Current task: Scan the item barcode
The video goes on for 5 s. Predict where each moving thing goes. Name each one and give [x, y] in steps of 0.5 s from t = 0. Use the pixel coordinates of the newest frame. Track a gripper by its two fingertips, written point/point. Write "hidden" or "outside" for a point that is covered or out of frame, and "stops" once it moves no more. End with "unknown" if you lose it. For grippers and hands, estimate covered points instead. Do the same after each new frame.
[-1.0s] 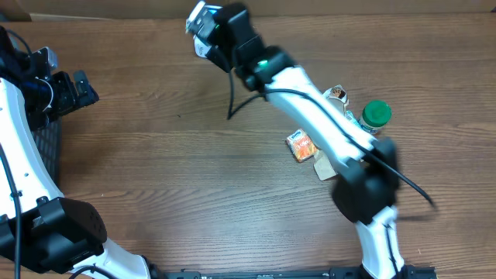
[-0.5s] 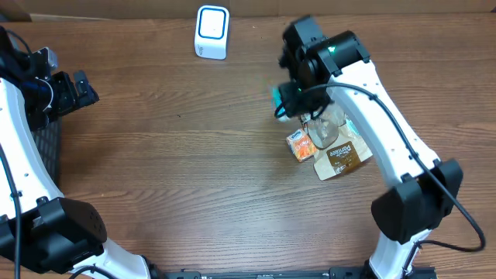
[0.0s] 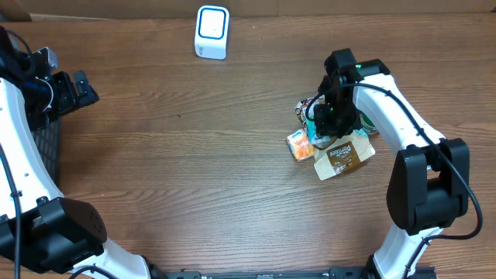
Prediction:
orange tissue packet: [301, 145] [297, 148] [293, 150] stops
robot's left gripper: [60, 116]/[98, 98] [60, 116]/[98, 98] [60, 116]/[98, 98] [60, 116]/[98, 98] [60, 115]/[98, 98] [60, 116]/[98, 98] [60, 116]/[98, 98] [60, 116]/[98, 98] [60, 116]/[98, 98] [62, 117]/[99, 98] [59, 98]/[112, 91]
robot's right gripper: [318, 135]/[328, 134] [310, 131]/[328, 130] [315, 115]/[354, 105] [316, 113]/[356, 104] [337, 111]/[382, 99] [339, 144]/[382, 130] [333, 162]/[373, 148] [330, 166]/[368, 152] stops

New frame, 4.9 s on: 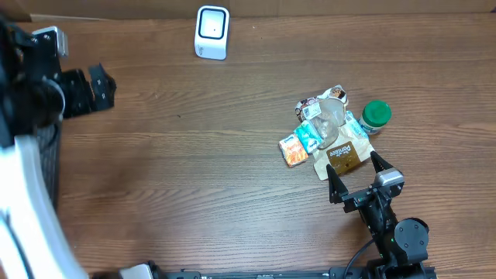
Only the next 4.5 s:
robot's left gripper: [66, 95]/[113, 84] [87, 135]/[139, 137] [102, 145]/[152, 149] [113, 153]/[156, 153] [118, 165]/[161, 162] [113, 166]/[156, 162] stops

